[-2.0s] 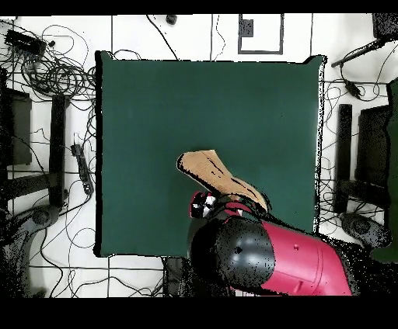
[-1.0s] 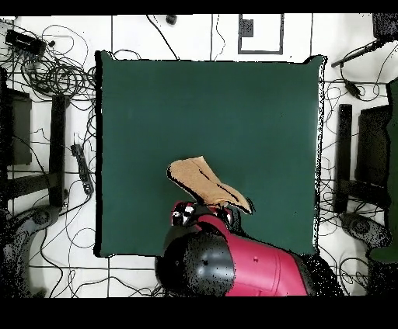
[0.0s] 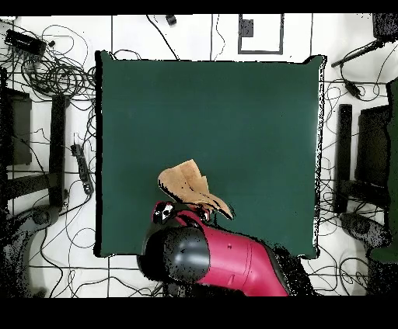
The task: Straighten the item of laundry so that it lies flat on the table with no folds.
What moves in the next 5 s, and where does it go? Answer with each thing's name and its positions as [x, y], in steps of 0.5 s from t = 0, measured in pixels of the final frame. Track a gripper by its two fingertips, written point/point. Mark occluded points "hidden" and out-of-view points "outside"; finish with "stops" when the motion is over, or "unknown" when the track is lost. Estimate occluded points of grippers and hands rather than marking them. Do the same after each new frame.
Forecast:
orange towel: [190, 189] [185, 192] [183, 194] [183, 197] [182, 198] [183, 198] [184, 198] [194, 201] [235, 209] [268, 215] [287, 215]
gripper: [185, 205]/[185, 205] [177, 211]/[177, 211] [177, 215]/[177, 215] [177, 215]/[177, 215] [180, 217]/[180, 217] [186, 218]/[186, 218] [191, 219]/[191, 219] [209, 224]/[209, 224] [264, 231]/[264, 231] [320, 235]/[320, 235] [337, 229]/[337, 229]

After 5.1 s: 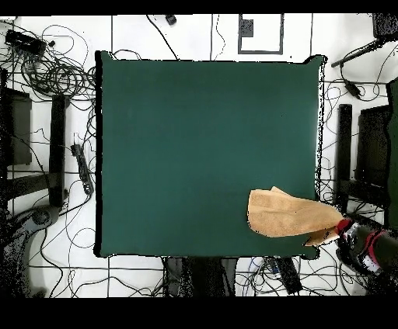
orange towel: [290, 215] [290, 214] [289, 214] [289, 214] [289, 214] [289, 214] [289, 212] [289, 208] [291, 204] [291, 200] [291, 192]
gripper: [337, 227]/[337, 227] [333, 220]/[333, 220] [332, 218]/[332, 218] [331, 212]/[331, 212] [331, 212]/[331, 212] [332, 212]/[332, 212] [329, 205]/[329, 205] [323, 187]/[323, 187] [319, 179]/[319, 179] [317, 174]/[317, 174] [309, 161]/[309, 161]

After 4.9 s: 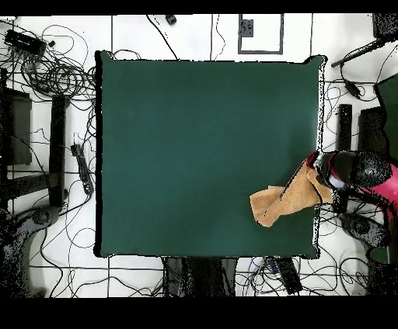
orange towel: [290, 193] [291, 186] [292, 184] [292, 184] [296, 179] [298, 169] [301, 161] [304, 161] [307, 160] [306, 160] [302, 159]
gripper: [311, 164]/[311, 164] [302, 153]/[302, 153] [303, 152]/[303, 152] [305, 152]/[305, 152] [322, 148]/[322, 148] [337, 145]/[337, 145] [342, 142]/[342, 142] [348, 145]/[348, 145] [352, 146]/[352, 146] [346, 150]/[346, 150] [322, 146]/[322, 146]

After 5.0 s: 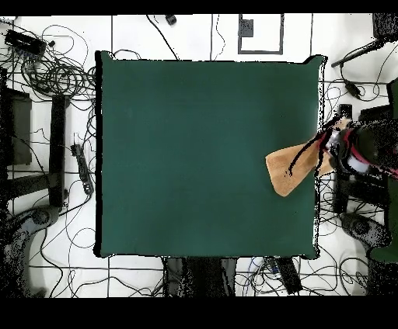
orange towel: [302, 159] [294, 156] [290, 155] [292, 156] [299, 159] [300, 161] [298, 160] [292, 157] [281, 153] [275, 154] [275, 158]
gripper: [322, 146]/[322, 146] [301, 141]/[301, 141] [294, 144]/[294, 144] [298, 147]/[298, 147] [312, 154]/[312, 154] [314, 157]/[314, 157] [310, 157]/[310, 157] [295, 150]/[295, 150] [260, 154]/[260, 154] [251, 169]/[251, 169] [258, 177]/[258, 177]

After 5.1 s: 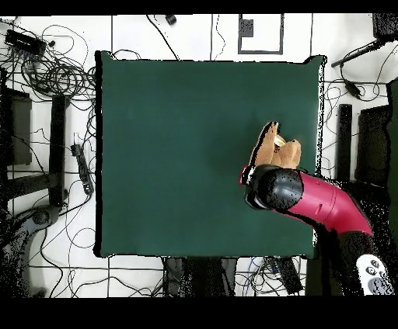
orange towel: [275, 159] [274, 160] [272, 159] [267, 157] [265, 157] [269, 156] [278, 159] [281, 170] [274, 167] [274, 165] [265, 163]
gripper: [258, 177]/[258, 177] [256, 179]/[256, 179] [253, 174]/[253, 174] [235, 171]/[235, 171] [230, 172]/[230, 172] [241, 170]/[241, 170] [278, 177]/[278, 177] [297, 182]/[297, 182] [299, 180]/[299, 180] [300, 179]/[300, 179] [296, 177]/[296, 177]

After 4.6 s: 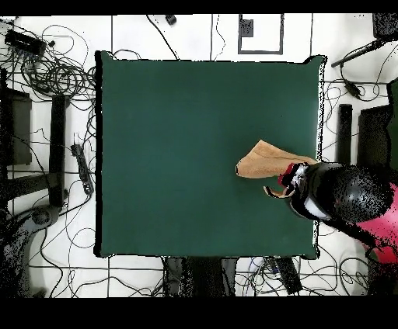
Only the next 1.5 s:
orange towel: [274, 166] [263, 162] [252, 159] [242, 157]
gripper: [300, 179]/[300, 179] [294, 177]/[294, 177] [272, 170]/[272, 170] [260, 164]/[260, 164]

